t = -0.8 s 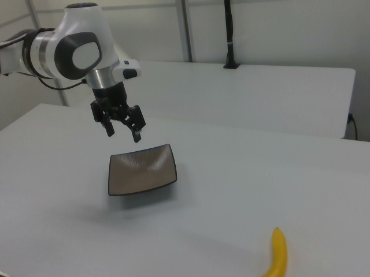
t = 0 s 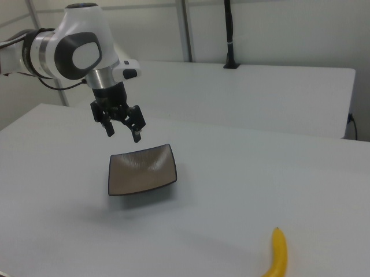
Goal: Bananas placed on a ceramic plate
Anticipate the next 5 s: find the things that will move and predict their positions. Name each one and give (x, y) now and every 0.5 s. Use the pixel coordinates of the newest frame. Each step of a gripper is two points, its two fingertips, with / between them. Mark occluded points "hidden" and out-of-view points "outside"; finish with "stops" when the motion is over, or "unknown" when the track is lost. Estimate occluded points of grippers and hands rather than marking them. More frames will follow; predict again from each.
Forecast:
yellow banana: (279, 262) (279, 262) (279, 262) (279, 262) (279, 262) (279, 262) (277, 263) (276, 264) (274, 265) (254, 222) (214, 180)
gripper: (138, 142)/(113, 136) (140, 143)/(116, 137) (156, 148)/(132, 144) (195, 167)/(168, 163) (254, 200)/(222, 197) (289, 227)/(255, 224) (294, 249)/(259, 244) (292, 272)/(262, 267) (285, 273)/(272, 271) (280, 236)/(269, 234) (221, 176)/(212, 172)

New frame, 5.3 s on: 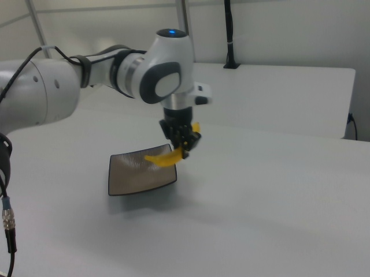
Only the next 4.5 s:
yellow banana: (177, 154) (165, 161) (154, 167) (150, 170) (145, 172) stops
gripper: (186, 158)/(178, 154) (155, 152)/(148, 148) (158, 152)/(138, 142) (160, 144)/(138, 139) (162, 140)/(137, 138) (155, 143)/(128, 137) (159, 139)/(133, 131) (147, 139)/(120, 133) (130, 129)/(103, 124) (127, 130)/(99, 125)

